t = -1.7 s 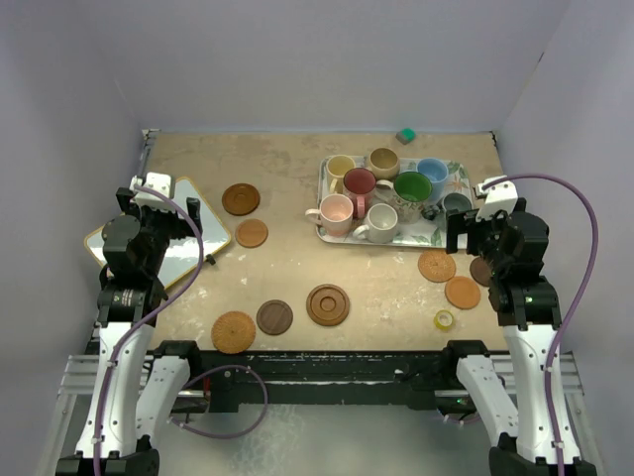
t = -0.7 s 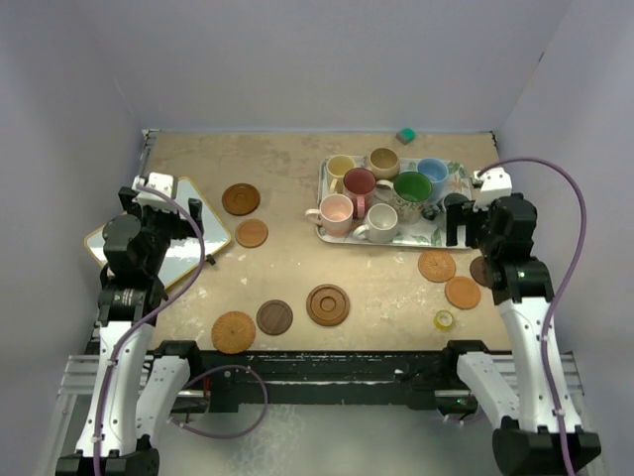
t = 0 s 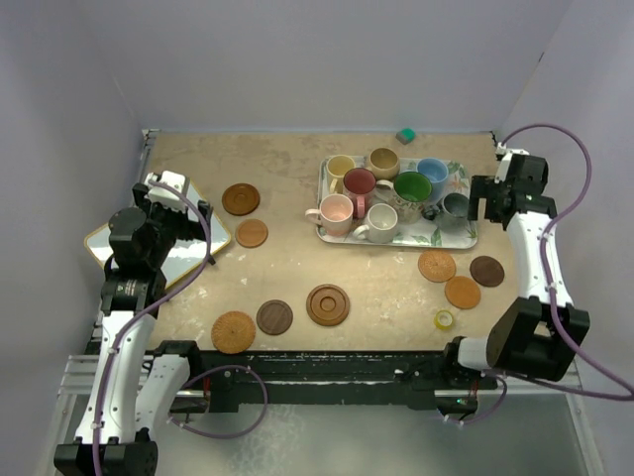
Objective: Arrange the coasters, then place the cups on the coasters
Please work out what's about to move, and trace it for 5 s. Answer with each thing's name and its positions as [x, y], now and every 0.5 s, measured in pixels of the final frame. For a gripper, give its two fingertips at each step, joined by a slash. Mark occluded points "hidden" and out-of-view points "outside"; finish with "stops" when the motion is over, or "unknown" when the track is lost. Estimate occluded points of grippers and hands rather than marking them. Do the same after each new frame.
leaf-patterned tray: [396, 202] [396, 202] [396, 202] [396, 202] [396, 202] [394, 202] [373, 198] [357, 195] [351, 193] stops
yellow mug: [340, 172] [340, 172] [340, 172] [340, 172] [340, 172] [337, 171] [317, 167] [300, 165] [293, 165] stops
tan mug: [382, 164] [382, 164] [382, 164] [382, 164] [382, 164] [380, 163] [361, 160] [344, 157] [337, 156] stops
dark red mug: [359, 187] [359, 187] [359, 187] [359, 187] [359, 187] [356, 187] [335, 183] [318, 181] [311, 180] stops
pink mug: [335, 214] [335, 214] [335, 214] [335, 214] [335, 214] [332, 214] [311, 210] [294, 207] [287, 206] stops
white mug: [379, 223] [379, 223] [379, 223] [379, 223] [379, 223] [377, 223] [355, 219] [339, 216] [332, 214] stops
floral mug with green interior: [410, 195] [410, 195] [410, 195] [410, 195] [410, 195] [408, 195] [386, 191] [369, 188] [362, 186] stops
light blue mug: [431, 178] [431, 178] [431, 178] [431, 178] [431, 178] [428, 178] [408, 173] [391, 170] [383, 169] stops
dark grey mug: [451, 210] [451, 210] [451, 210] [451, 210] [451, 210] [448, 210] [426, 204] [409, 200] [402, 198] stops
robot's left gripper: [171, 195]/[211, 206] [178, 197]/[216, 209] [181, 197]/[219, 211] [182, 197]/[219, 211] [183, 197]/[220, 211] [183, 197]/[220, 211] [185, 199]/[221, 213] [184, 199]/[221, 213] [183, 200]/[219, 213] [191, 197]/[224, 213] [210, 183]/[237, 203]
robot's right gripper: [476, 213]/[515, 215] [473, 232]/[506, 231] [473, 229]/[491, 227] [471, 225]/[484, 224] [469, 226]/[474, 226] [468, 226]/[470, 226] [444, 222]/[447, 222] [424, 218]/[426, 218] [423, 214]/[426, 214] [424, 192]/[452, 192] [431, 210]/[464, 202]

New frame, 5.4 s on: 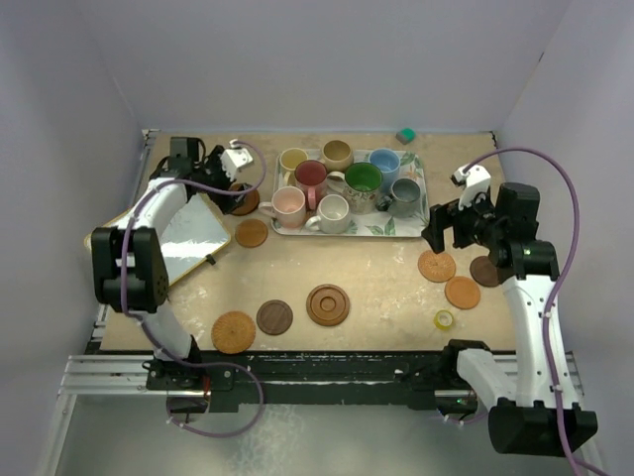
brown ringed wooden coaster: [241, 199] [244, 209] [247, 220] [251, 230] [258, 248] [272, 263] [280, 266] stops
small light wooden coaster: [252, 233] [254, 243] [256, 252] [258, 261] [265, 281] [269, 297] [269, 302] [269, 302] [269, 302] [275, 303] [294, 304]
dark walnut coaster: [274, 317] [274, 317] [274, 317] [274, 317] [275, 322] [275, 331] [275, 336] [275, 336] [275, 336] [279, 337] [292, 337]
robot's left gripper: [230, 178]/[246, 203] [243, 200]/[250, 224] [248, 209]/[251, 230] [254, 237]/[255, 258] [259, 259]/[259, 281] [279, 268]/[279, 291] [286, 255]/[286, 283] [260, 287]/[256, 316] [259, 291]/[256, 316] [259, 292]/[256, 317] [271, 299]/[267, 322]

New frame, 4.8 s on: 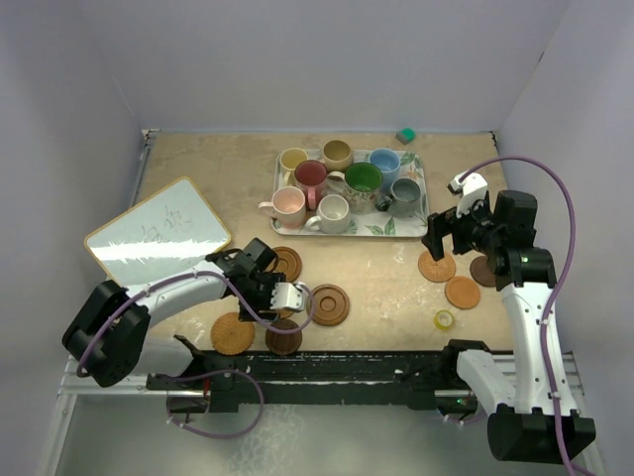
small light wooden coaster: [280, 303] [307, 304] [334, 305] [339, 305] [340, 304] [340, 304] [340, 304] [340, 304] [343, 307] [347, 311] [350, 312]
dark walnut coaster: [283, 337] [302, 337] [320, 337] stops
brown ringed wooden coaster: [328, 304] [352, 308] [375, 312] [379, 313] [379, 313] [379, 311] [370, 284] [348, 265] [326, 276] [315, 291] [307, 302]
robot's left gripper: [265, 297]/[261, 320] [286, 302]/[279, 324] [319, 298]/[310, 319] [339, 290]/[330, 313] [378, 283]/[373, 309] [387, 288]/[384, 310] [371, 260]/[373, 275] [343, 251]/[345, 265] [323, 267]/[324, 281] [322, 287]/[320, 299] [306, 296]/[304, 309]
robot's right gripper: [423, 238]/[456, 221] [423, 238]/[456, 221] [424, 238]/[457, 222] [427, 237]/[461, 221] [437, 232]/[474, 221] stops

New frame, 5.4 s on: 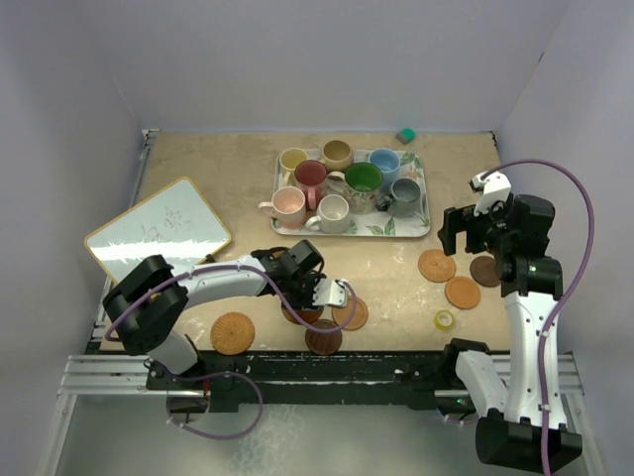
small light wooden coaster: [350, 312] [350, 312] [350, 312] [350, 312] [350, 312] [350, 312] [350, 312] [350, 312] [350, 312] [363, 304] [382, 293]
dark walnut coaster: [323, 337] [323, 337] [323, 337] [323, 337] [323, 337] [323, 337] [323, 337] [323, 337] [323, 337] [349, 337] [383, 337]
brown ringed wooden coaster: [302, 305] [291, 310] [291, 310] [291, 310] [291, 310] [291, 310] [291, 310] [294, 309] [297, 307] [313, 291] [325, 279]
woven rattan coaster: [233, 333] [233, 333] [233, 333] [233, 333] [233, 333] [233, 333] [233, 333] [246, 334] [260, 334] [304, 324] [350, 314]
robot's left gripper: [301, 296]/[299, 309] [286, 290]/[285, 311] [258, 275]/[262, 300] [243, 291]/[240, 315] [241, 303]/[233, 325] [240, 306]/[231, 327] [244, 311]/[232, 328] [262, 317]/[251, 332] [275, 319]/[269, 331] [316, 308]/[312, 319] [360, 300]/[359, 309]

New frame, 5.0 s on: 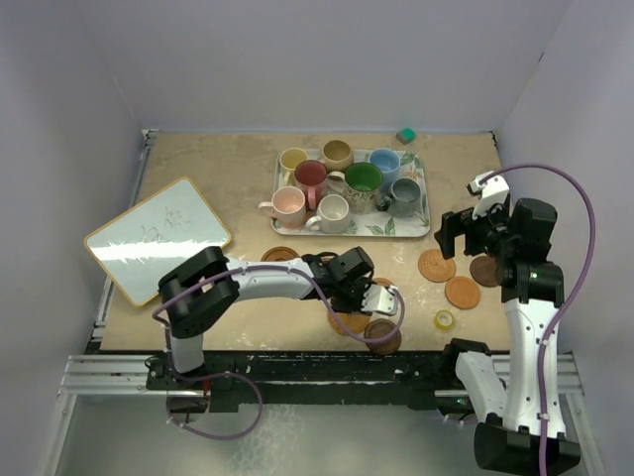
small light wooden coaster: [380, 294] [394, 289] stops
brown ringed wooden coaster: [325, 279] [326, 279] [326, 279] [326, 279] [326, 279] [326, 279] [326, 279] [323, 280] [316, 288] [307, 297] [293, 310]
woven rattan coaster: [349, 314] [361, 308] stops
robot's left gripper: [356, 301]/[354, 311] [373, 285]/[370, 302] [339, 254]/[338, 275] [329, 259]/[328, 280] [323, 254]/[322, 274] [328, 257]/[327, 277] [333, 256]/[331, 277] [328, 260]/[325, 284] [322, 269]/[317, 294] [315, 278]/[310, 303] [299, 288]/[293, 314]

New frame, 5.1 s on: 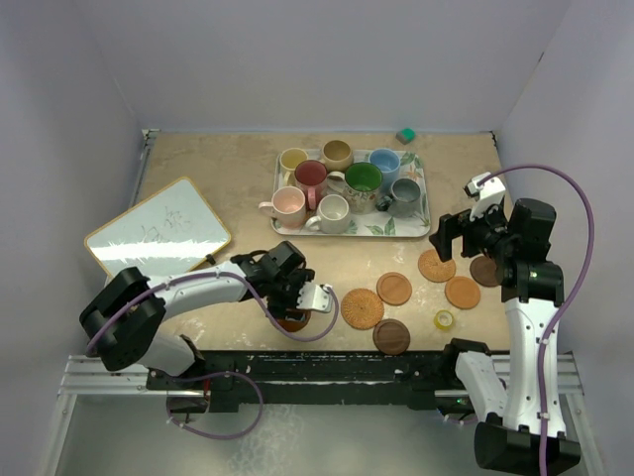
brown ringed wooden coaster: [290, 312] [287, 312] [277, 311] stops
robot's left gripper: [294, 288]/[288, 314] [287, 285]/[283, 311] [278, 283]/[274, 310] [282, 289]/[277, 315] [289, 286]/[284, 312] [291, 284]/[286, 310] [289, 269]/[286, 298] [286, 258]/[286, 290] [290, 246]/[293, 283] [342, 252]/[340, 288] [367, 268]/[365, 300]

